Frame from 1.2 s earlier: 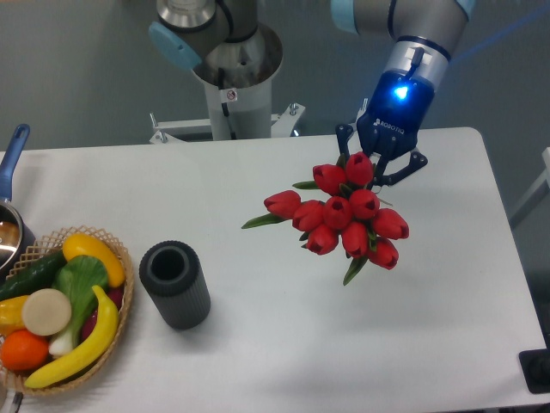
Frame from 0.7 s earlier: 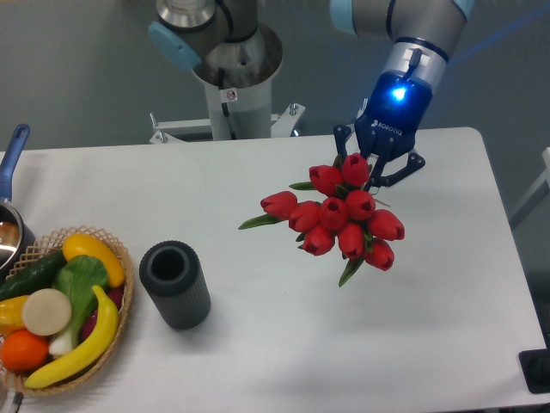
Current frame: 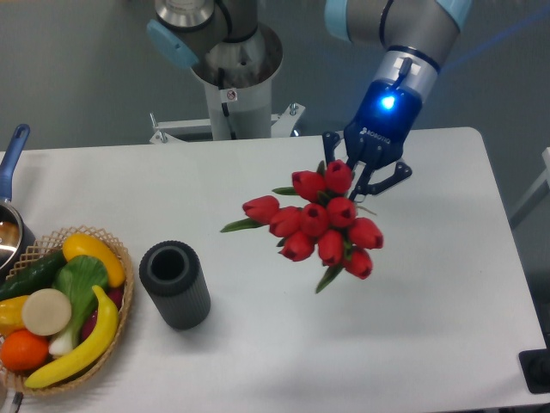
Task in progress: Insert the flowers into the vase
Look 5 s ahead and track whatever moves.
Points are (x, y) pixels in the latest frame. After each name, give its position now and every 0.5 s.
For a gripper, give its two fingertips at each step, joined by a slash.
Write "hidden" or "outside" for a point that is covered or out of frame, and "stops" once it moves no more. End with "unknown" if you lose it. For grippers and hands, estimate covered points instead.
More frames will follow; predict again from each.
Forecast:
red tulip bouquet: (316, 223) (237, 200) (157, 176) (101, 160) (86, 164) (89, 182) (100, 201) (111, 219) (118, 229) (124, 240) (126, 246)
gripper: (342, 217)/(332, 212) (280, 212)/(271, 206) (200, 211)/(192, 203) (148, 198)/(143, 189) (128, 210)/(124, 201) (131, 226)/(127, 217) (137, 235)/(132, 225) (146, 248)/(142, 239) (151, 255)/(146, 246) (157, 267)/(152, 258) (158, 267)/(153, 256)

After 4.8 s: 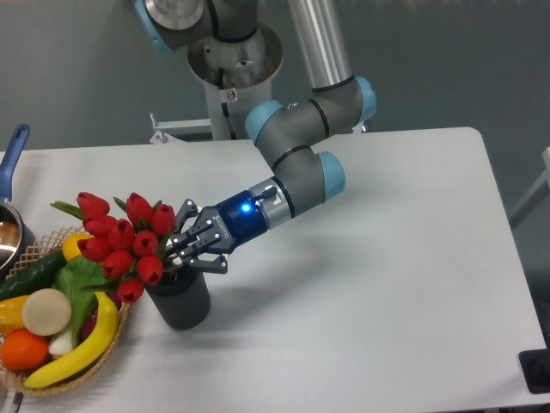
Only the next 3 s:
red tulip bouquet: (127, 245) (127, 251) (131, 257) stops
gripper: (158, 267)/(153, 258) (160, 269)/(152, 254) (168, 272)/(155, 249) (195, 269)/(166, 223) (232, 251)/(199, 213) (361, 217)/(315, 195) (423, 158)/(374, 143)

